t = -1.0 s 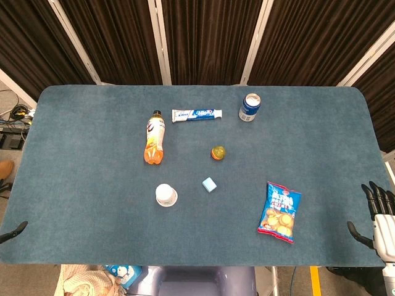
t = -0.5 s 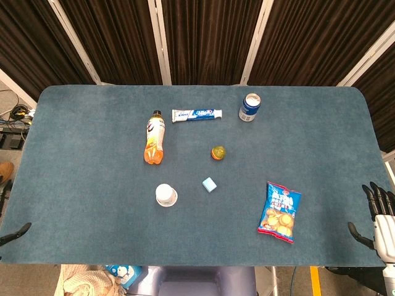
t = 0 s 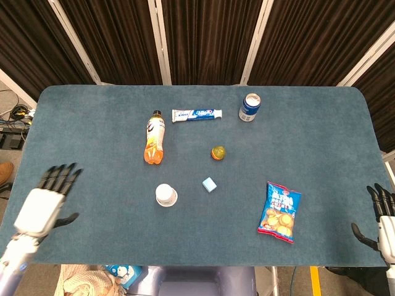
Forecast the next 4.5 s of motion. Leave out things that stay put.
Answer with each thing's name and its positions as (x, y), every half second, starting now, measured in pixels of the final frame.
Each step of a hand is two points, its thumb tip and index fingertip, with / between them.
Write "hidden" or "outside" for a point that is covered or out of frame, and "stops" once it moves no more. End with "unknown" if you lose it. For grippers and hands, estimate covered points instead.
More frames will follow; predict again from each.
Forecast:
white paper cup: (166, 195) (166, 195) (166, 195) (166, 195) (169, 193) (183, 186) (201, 181) (208, 183) stops
left robot hand: (78, 214)/(82, 169) (130, 200)/(148, 164) (160, 202)/(178, 174) (164, 203)/(180, 177) (168, 201)/(181, 177) (181, 195)/(194, 171) (201, 189)/(214, 165) (209, 191)/(222, 166) (207, 194)/(224, 163) (152, 187)/(164, 152)
right robot hand: (353, 224)/(368, 186) (359, 225)/(377, 188) (364, 225)/(382, 188) (362, 225)/(381, 187) (362, 224)/(380, 187) (361, 225)/(380, 188) stops

